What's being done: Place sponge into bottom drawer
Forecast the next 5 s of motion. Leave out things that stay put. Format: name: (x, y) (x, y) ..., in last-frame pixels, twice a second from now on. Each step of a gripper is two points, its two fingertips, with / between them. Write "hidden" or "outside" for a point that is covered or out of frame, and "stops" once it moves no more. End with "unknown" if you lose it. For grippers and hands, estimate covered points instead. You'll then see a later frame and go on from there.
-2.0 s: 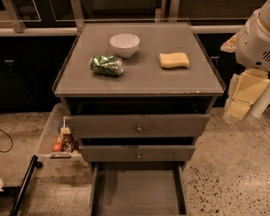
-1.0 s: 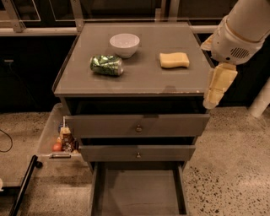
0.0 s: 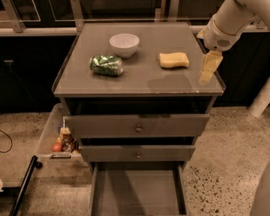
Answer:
robot gripper with yellow fingers: (202, 83)/(197, 36) (202, 83)/(197, 36) (196, 77)/(194, 32) (187, 71)/(189, 30) (178, 70)/(185, 35) (175, 72)/(183, 42) (170, 72)/(180, 44) (167, 72)/(177, 44) (166, 74)/(177, 46) (165, 72)/(171, 53) (165, 70)/(169, 56)

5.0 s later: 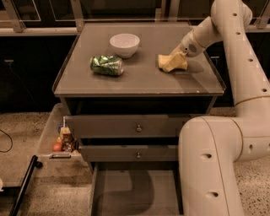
yellow sponge: (173, 62) (172, 62) (172, 63) (183, 63) (197, 60) (221, 49) (242, 46) (235, 45) (224, 62) (213, 78) (205, 88)
robot gripper with yellow fingers: (165, 70)/(169, 56) (165, 70)/(169, 56) (165, 71)/(168, 57) (177, 71)/(179, 56) (191, 69)/(192, 52) (212, 61)/(215, 38) (229, 61)/(235, 34) (224, 60)/(229, 33) (213, 77)/(218, 49) (203, 95)/(206, 65) (194, 104)/(198, 75)

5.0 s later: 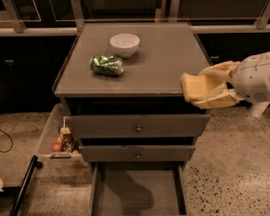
yellow sponge: (205, 88) (196, 114) (186, 144) (181, 152) (180, 156) (178, 161) (175, 167) (173, 169) (171, 172) (169, 176) (167, 179)
robot gripper with yellow fingers: (194, 104)/(198, 75) (187, 129)/(192, 103) (178, 157)/(183, 132) (175, 165)/(178, 141) (174, 168)/(178, 146) (172, 173)/(176, 151) (170, 177)/(174, 157) (167, 180)/(172, 161) (165, 182)/(170, 164) (163, 185)/(168, 168) (162, 188)/(167, 172)

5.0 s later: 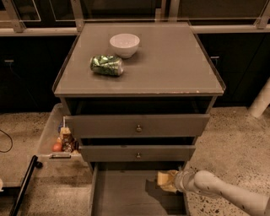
yellow sponge: (167, 179) (164, 179) (160, 178) (156, 180) (154, 183) (154, 183) (154, 183) (154, 185) stops
robot gripper with yellow fingers: (162, 188)/(167, 172) (159, 187)/(164, 171) (155, 187)/(159, 171) (151, 188)/(156, 173) (149, 192)/(154, 176) (149, 192)/(154, 176) (149, 192)/(154, 176) (148, 195)/(157, 172) (151, 198)/(162, 168) (157, 201)/(169, 166) (164, 207)/(176, 168)

